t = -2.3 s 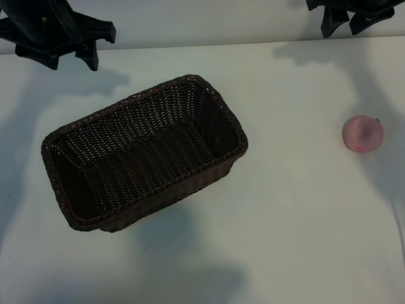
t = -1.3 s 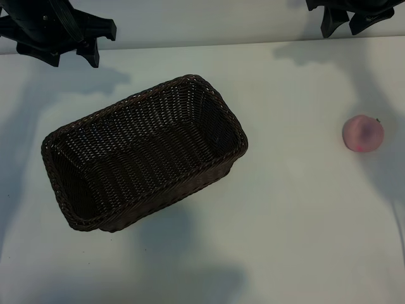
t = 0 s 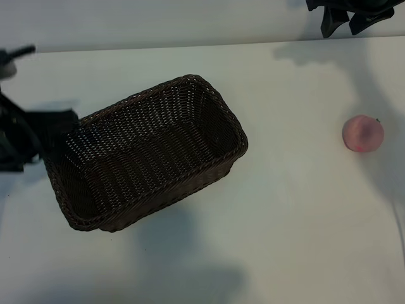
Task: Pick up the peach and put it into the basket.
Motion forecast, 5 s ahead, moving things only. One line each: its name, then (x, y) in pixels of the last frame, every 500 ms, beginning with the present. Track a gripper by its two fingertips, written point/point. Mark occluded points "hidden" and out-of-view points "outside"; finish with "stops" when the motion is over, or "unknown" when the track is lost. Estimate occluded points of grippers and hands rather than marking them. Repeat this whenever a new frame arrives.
dark brown wicker basket: (144, 153) (147, 152) (149, 152) (152, 151) (162, 143) (172, 134) (178, 99) (206, 99) (225, 110) (226, 114) (226, 115)
left gripper: (27, 165)/(59, 160) (39, 177)/(67, 171) (52, 189)/(75, 182) (65, 202)/(83, 193) (65, 188)/(82, 182) (64, 173)/(81, 168) (66, 126)/(81, 122) (102, 113)/(118, 110) (128, 119)/(143, 116) (122, 115)/(142, 111) (107, 101)/(135, 97)

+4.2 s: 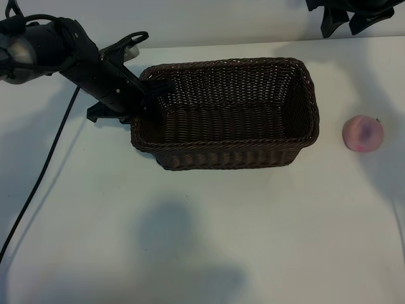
pink peach: (363, 134) (363, 134) (363, 134) (363, 134) (363, 134) (363, 134) (363, 134) (363, 134) (363, 134) (369, 114) (385, 54)
left gripper: (130, 123)/(146, 120) (116, 109)/(139, 106) (102, 96)/(133, 92) (87, 82)/(126, 78) (68, 80)/(109, 79) (49, 78)/(91, 80) (42, 76)/(83, 80) (43, 75)/(84, 78) (44, 74)/(84, 77) stops
right gripper: (325, 37)/(353, 35) (325, 37)/(353, 35) (325, 37)/(353, 35) (325, 37)/(353, 35) (327, 37)/(355, 35) (328, 37)/(357, 34) (336, 58)/(365, 55) (348, 95)/(376, 92) (359, 124)/(382, 121) (370, 111)/(385, 106) (387, 50)/(401, 42)

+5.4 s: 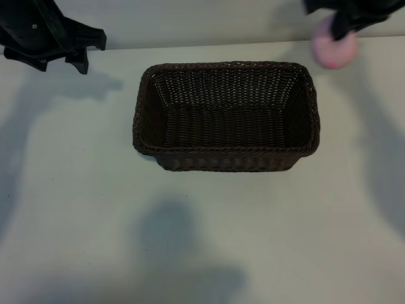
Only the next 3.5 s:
pink peach: (334, 43) (253, 81) (248, 125) (242, 130) (240, 126) stops
right gripper: (336, 40)/(352, 32) (253, 76)/(268, 66) (247, 123)/(259, 114) (231, 99)/(257, 90) (242, 71)/(271, 61) (300, 49)/(330, 43) (328, 40)/(359, 34) (333, 40)/(364, 34)

